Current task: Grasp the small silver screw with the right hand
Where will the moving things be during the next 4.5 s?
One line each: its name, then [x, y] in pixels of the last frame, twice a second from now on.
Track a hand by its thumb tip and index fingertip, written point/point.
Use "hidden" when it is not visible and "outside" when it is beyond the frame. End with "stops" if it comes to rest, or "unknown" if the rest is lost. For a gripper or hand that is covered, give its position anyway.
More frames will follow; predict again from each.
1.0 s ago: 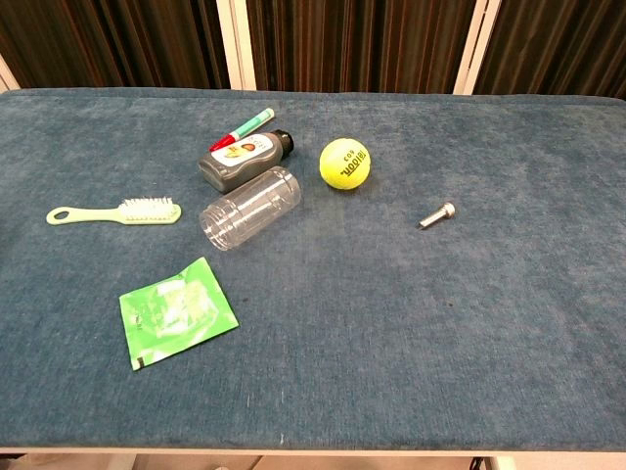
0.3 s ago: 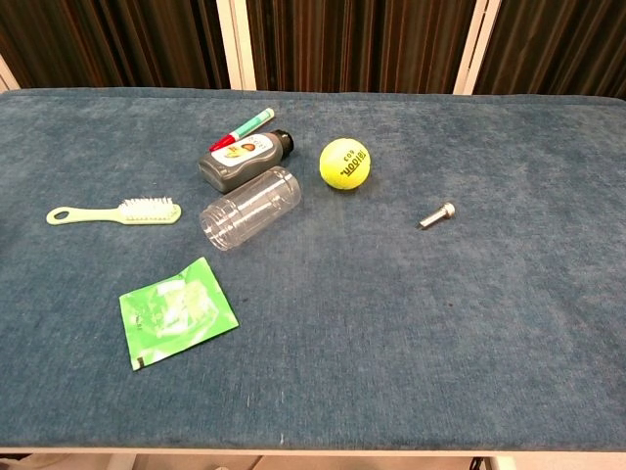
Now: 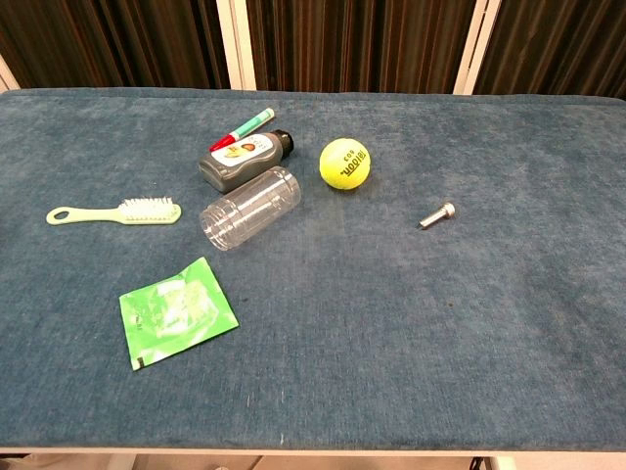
small silver screw: [438, 215] [438, 215] [438, 215] [438, 215] [438, 215] [438, 215] [441, 215] [439, 212] [432, 146] hidden
robot hand: outside [545, 179]/[510, 140] [491, 202]/[469, 176] [460, 209]/[446, 191] [447, 219]/[437, 208] [441, 226]/[434, 215] [440, 222]/[436, 213] [439, 220]/[433, 211] [431, 154]/[427, 142] [424, 29]/[420, 25]

